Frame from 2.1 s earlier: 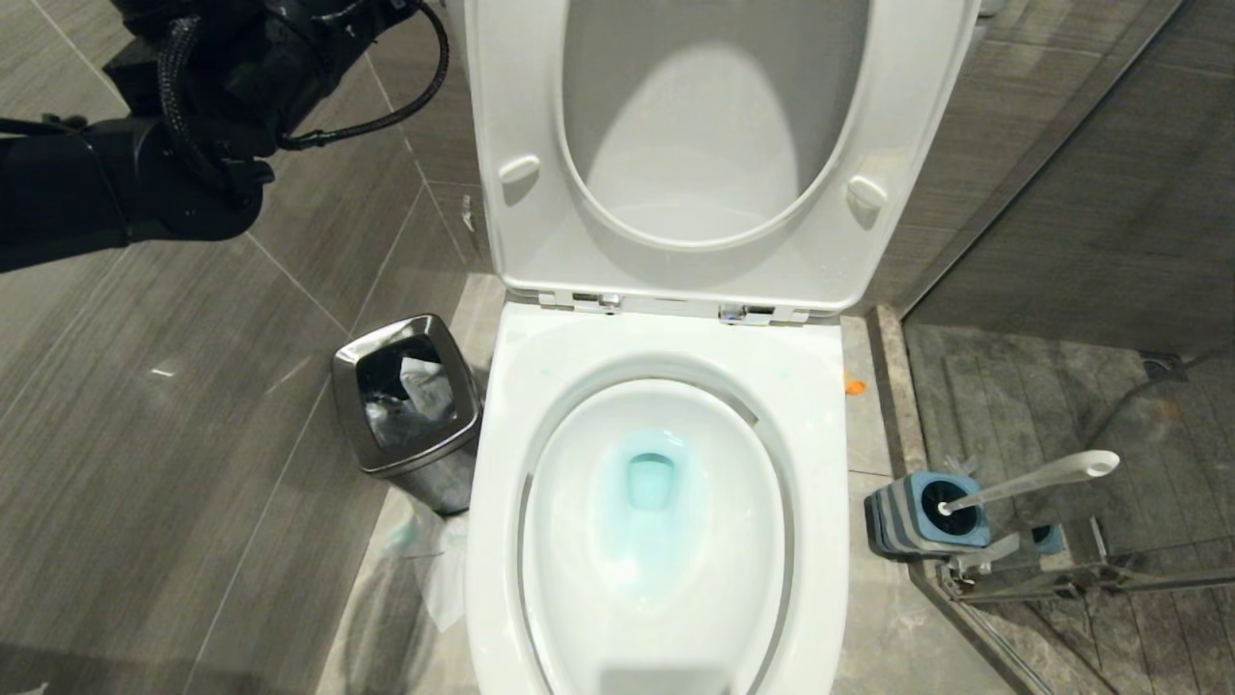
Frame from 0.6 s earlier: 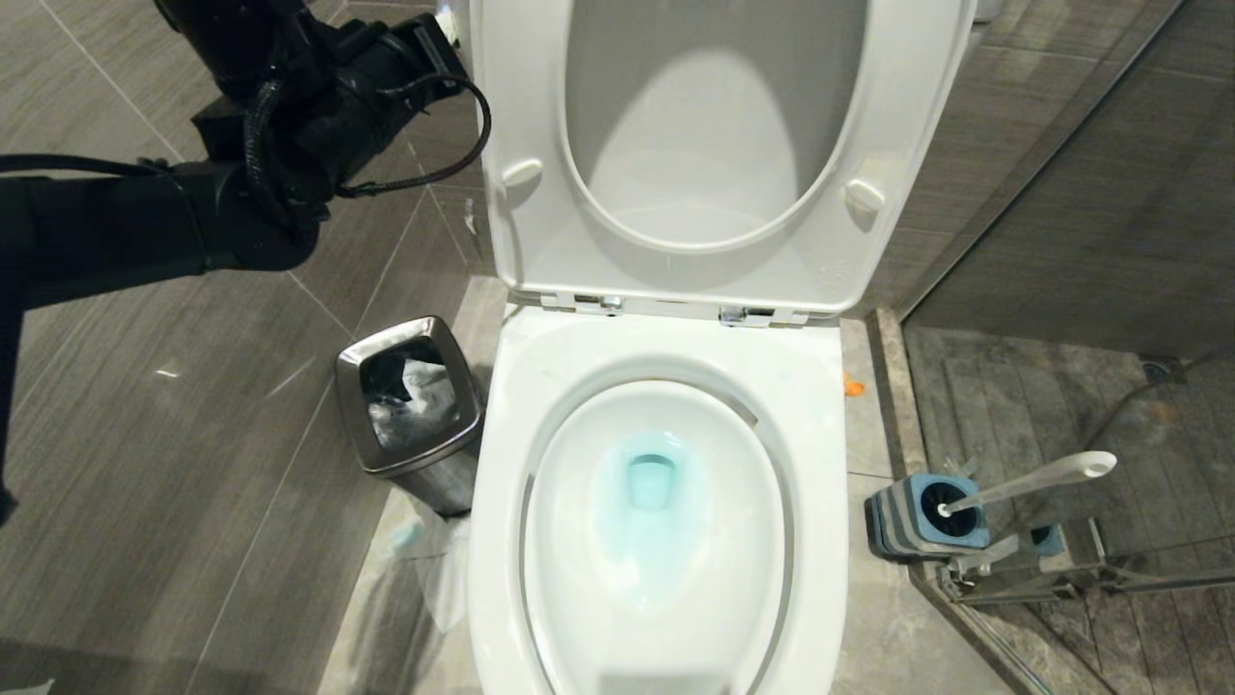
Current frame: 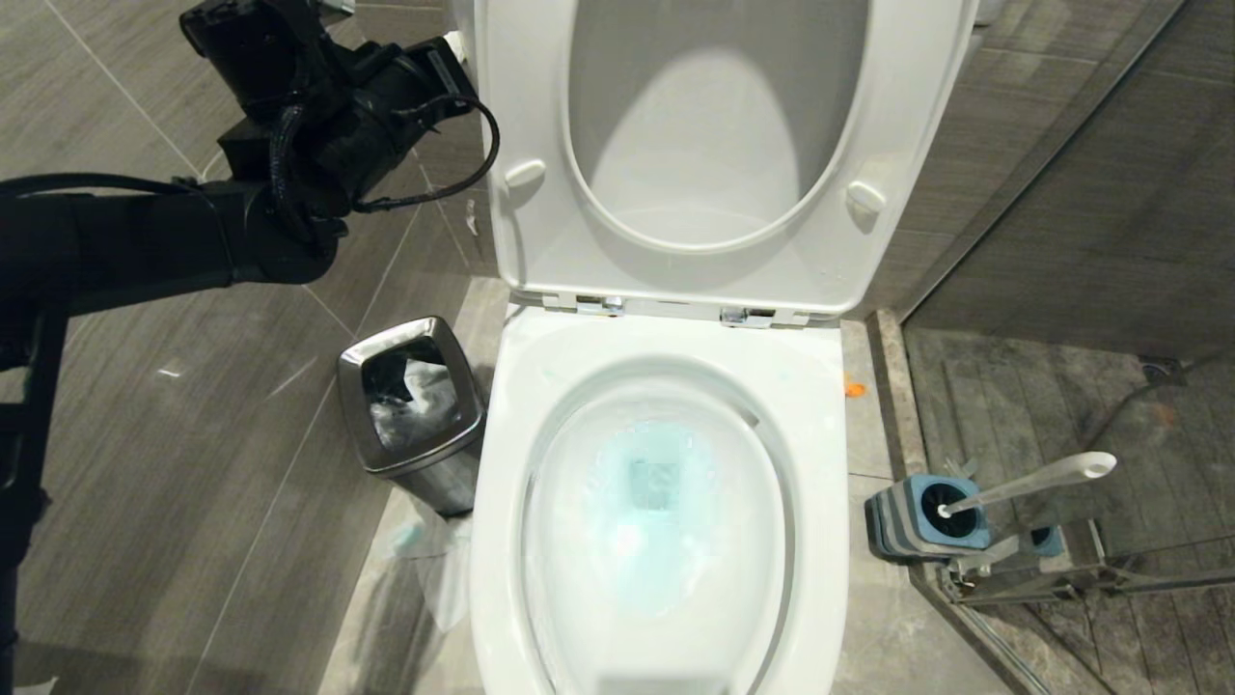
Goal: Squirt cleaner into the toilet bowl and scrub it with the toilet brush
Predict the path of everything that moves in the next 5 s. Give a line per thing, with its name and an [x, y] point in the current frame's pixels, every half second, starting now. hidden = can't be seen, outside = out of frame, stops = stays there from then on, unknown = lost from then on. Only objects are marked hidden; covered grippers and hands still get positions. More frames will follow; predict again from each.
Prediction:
robot's left gripper: [477, 86] [457, 57] outside outside [49, 40] [63, 162] [85, 184] [123, 182] [192, 101] [228, 19] [253, 51]

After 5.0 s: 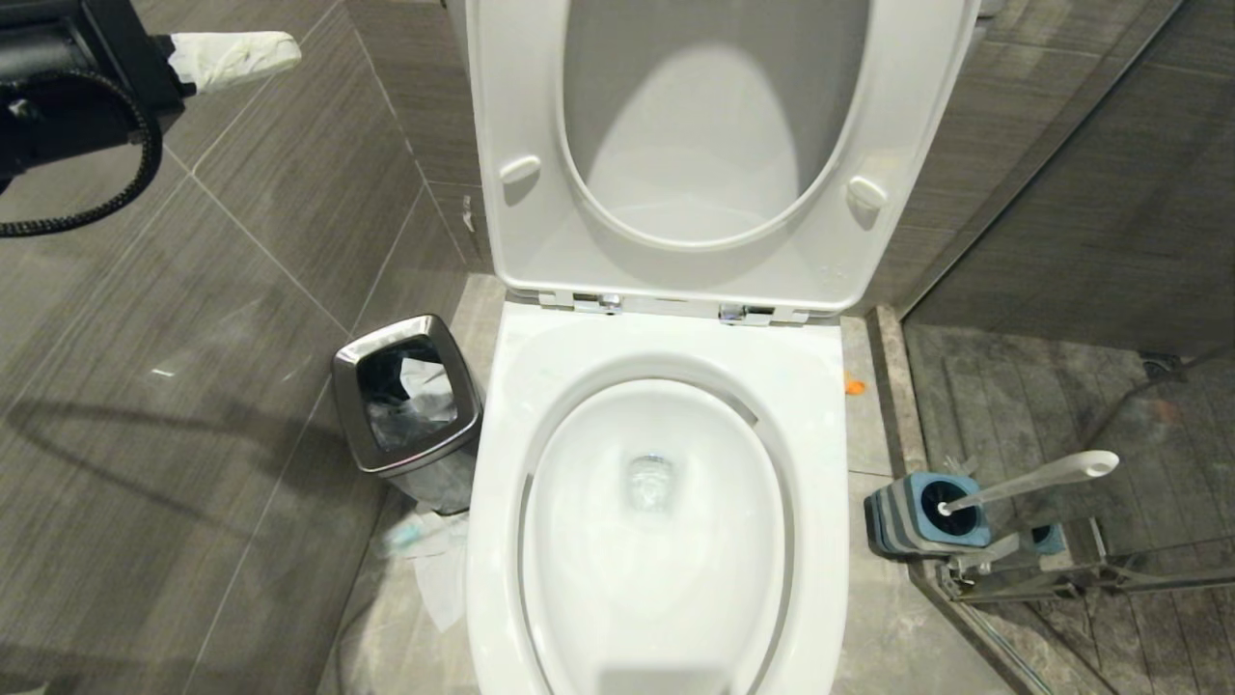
robot's left gripper: [253, 51] [257, 64] [268, 76] [305, 37] outside outside outside outside outside [406, 7] [425, 62]

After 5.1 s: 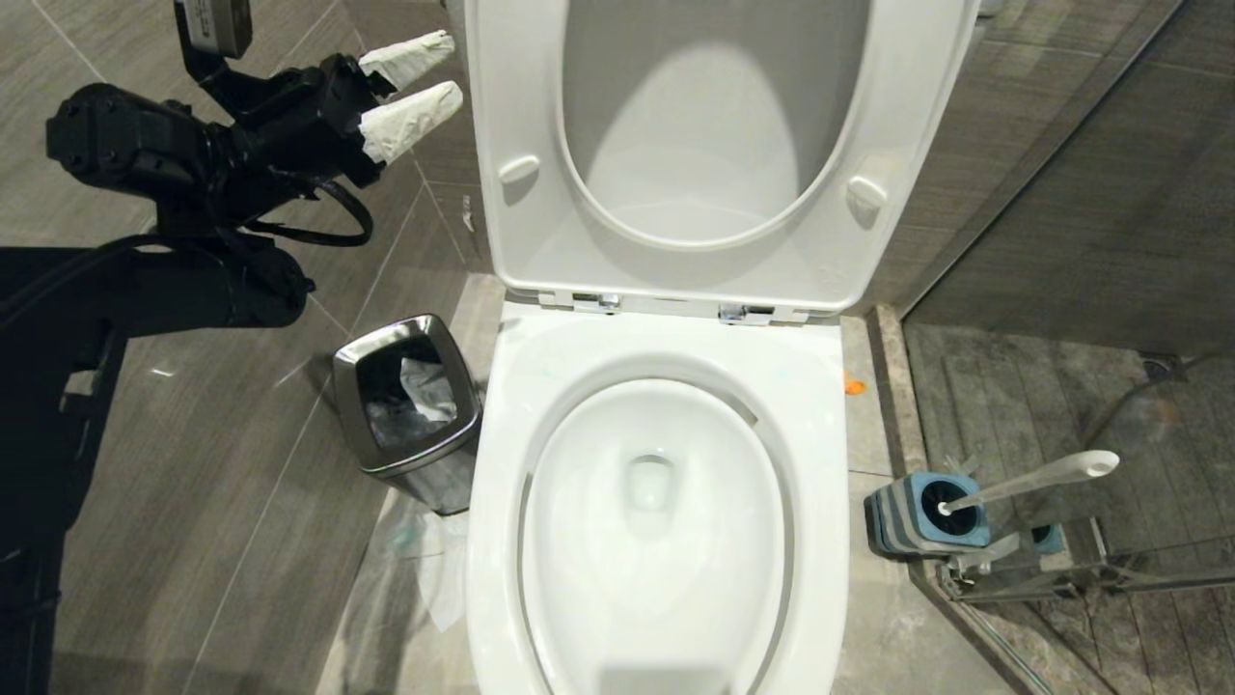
white toilet seat: [706, 131] [706, 131] [708, 127] [710, 122] [710, 120] [712, 117] [714, 114] stops
robot's left gripper: [429, 67] [446, 100] [469, 133] [506, 144] [504, 145] [493, 148] [510, 159] [511, 156] [509, 153] stops

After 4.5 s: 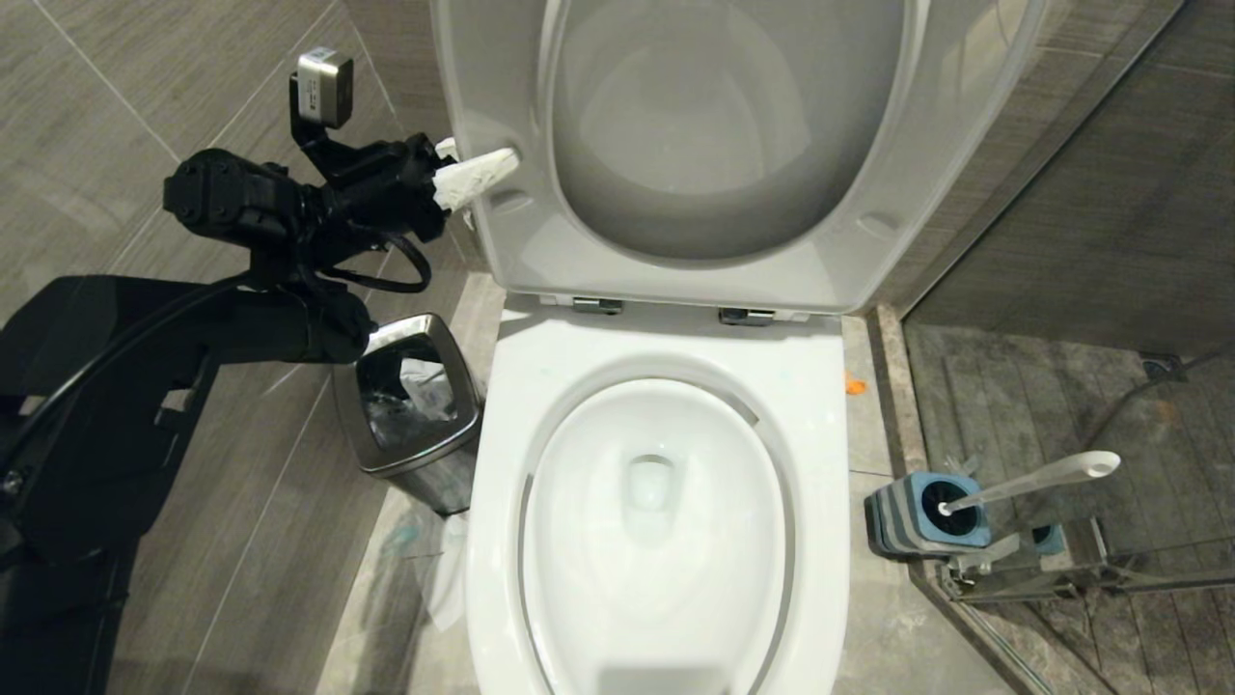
robot's left gripper: [510, 147] [509, 145] [512, 167] [519, 174] [520, 175] [520, 176] [521, 176] [521, 175] [524, 172] [515, 161] [498, 151]

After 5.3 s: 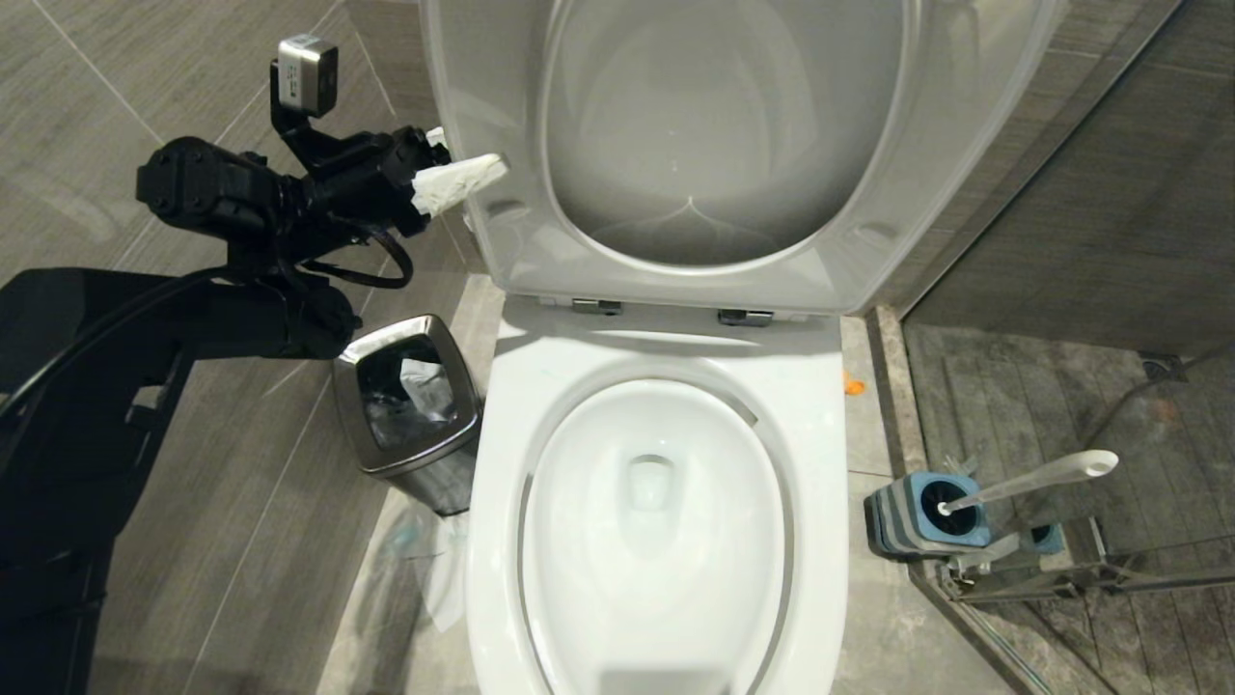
robot's left gripper: [487, 140] [456, 79] [448, 42] [423, 15] [379, 7] outside outside outside outside outside outside

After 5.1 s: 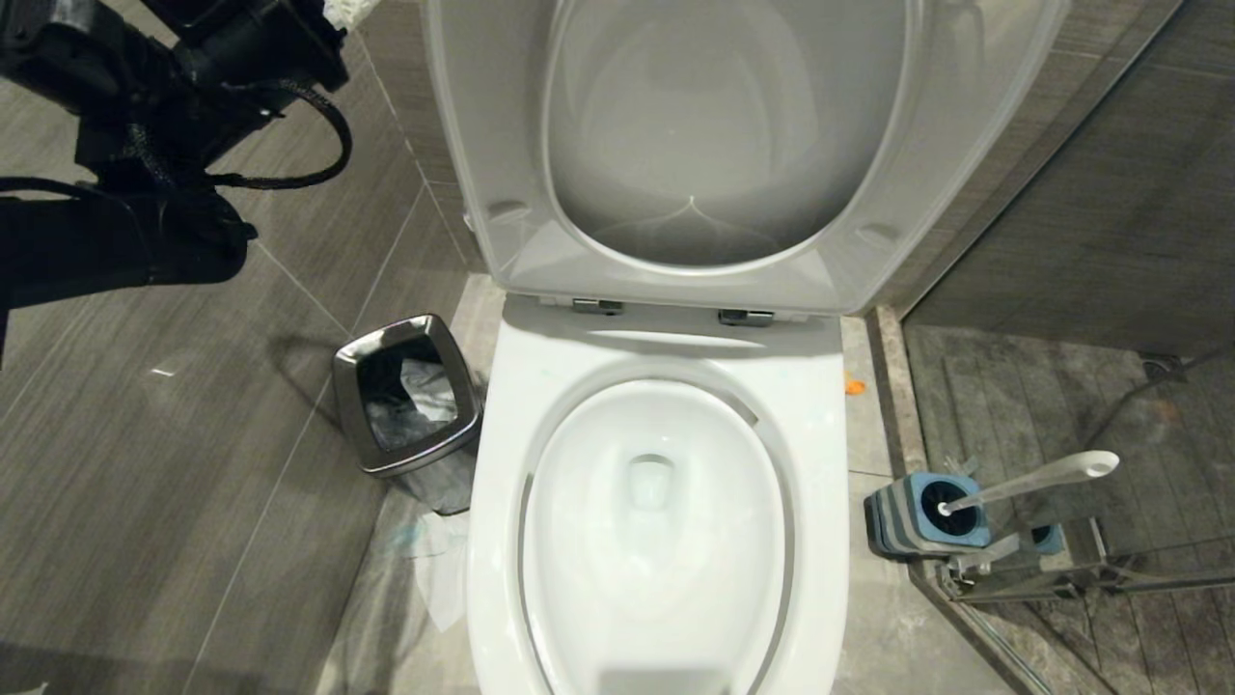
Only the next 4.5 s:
white toilet seat: [724, 102] [724, 102] [724, 102] [729, 102] [744, 107] [777, 155] [776, 293] [761, 409] [747, 463] [732, 511]
white toilet lid: [724, 93] [724, 93] [724, 93] [728, 91] [741, 93] [774, 122] [780, 158] [778, 209] [775, 248] [772, 286]
robot's left gripper: outside outside outside outside outside [427, 82] [392, 123] [380, 125] [373, 110] [336, 87]

